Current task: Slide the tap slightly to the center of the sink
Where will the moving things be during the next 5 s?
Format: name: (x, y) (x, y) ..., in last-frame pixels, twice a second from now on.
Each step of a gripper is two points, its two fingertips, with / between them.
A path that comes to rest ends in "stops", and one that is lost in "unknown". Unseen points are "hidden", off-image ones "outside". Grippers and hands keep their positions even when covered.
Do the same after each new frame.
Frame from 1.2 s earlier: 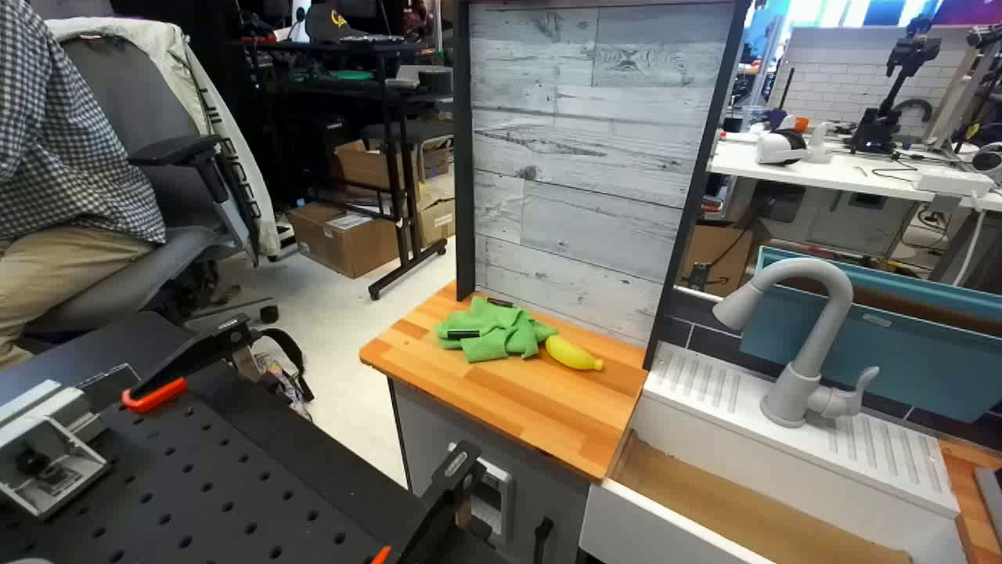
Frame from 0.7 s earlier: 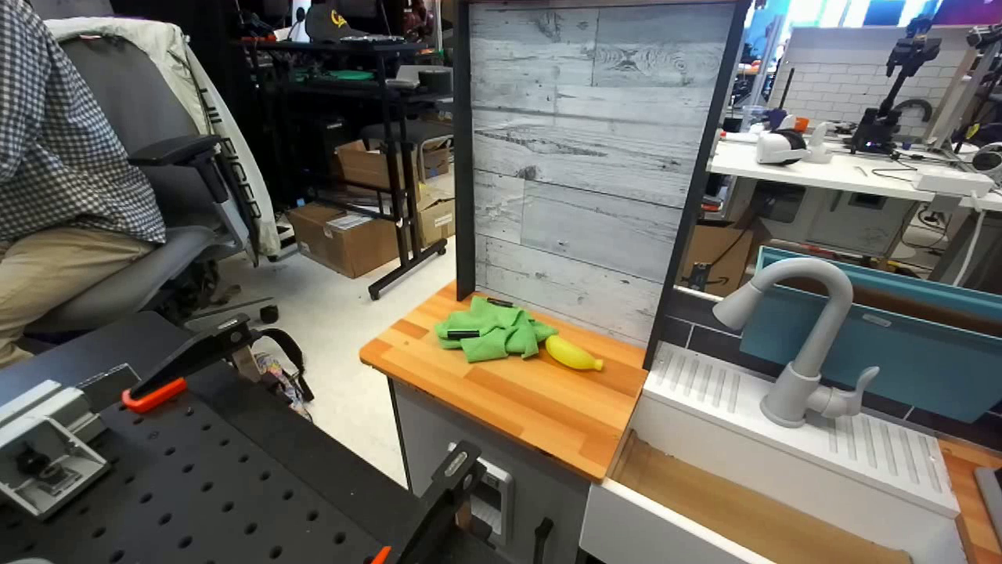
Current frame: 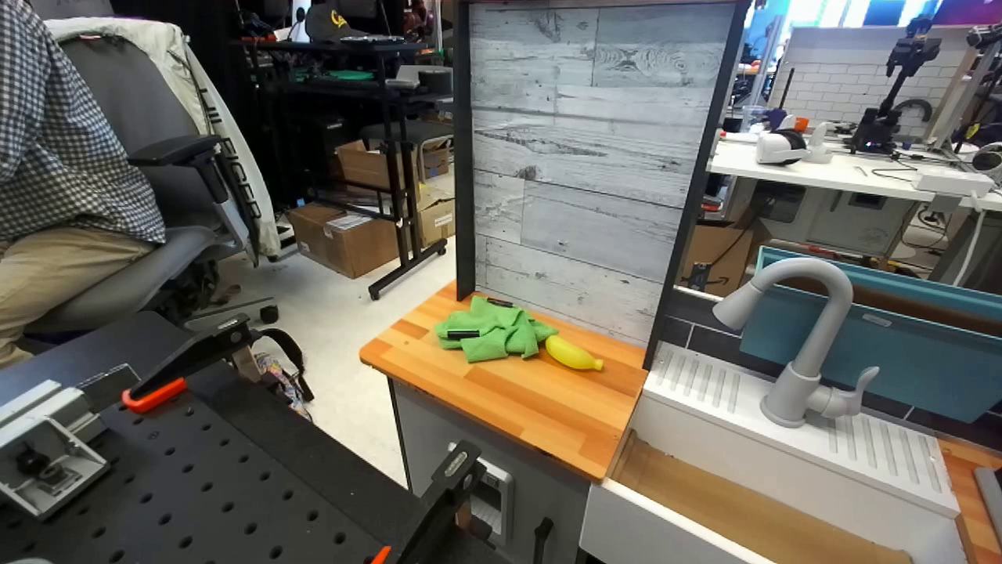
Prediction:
gripper: outside outside outside (789, 102)/(688, 76) (818, 189)/(738, 152) (848, 230)/(784, 187) (845, 272)/(798, 227) (812, 292)/(768, 252) (792, 297)/(765, 271) (781, 291)/(770, 281) (805, 305)/(788, 295)

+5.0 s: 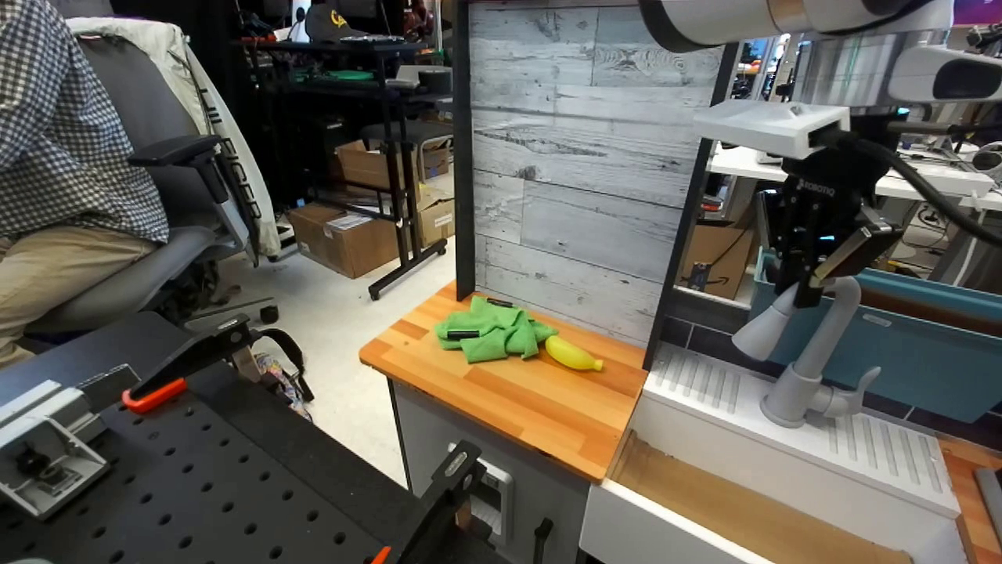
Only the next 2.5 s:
gripper: (805, 305)/(788, 295) (826, 314)/(803, 304) (837, 318)/(811, 308) (904, 332)/(815, 303) (936, 331)/(817, 298) (936, 331)/(816, 297)

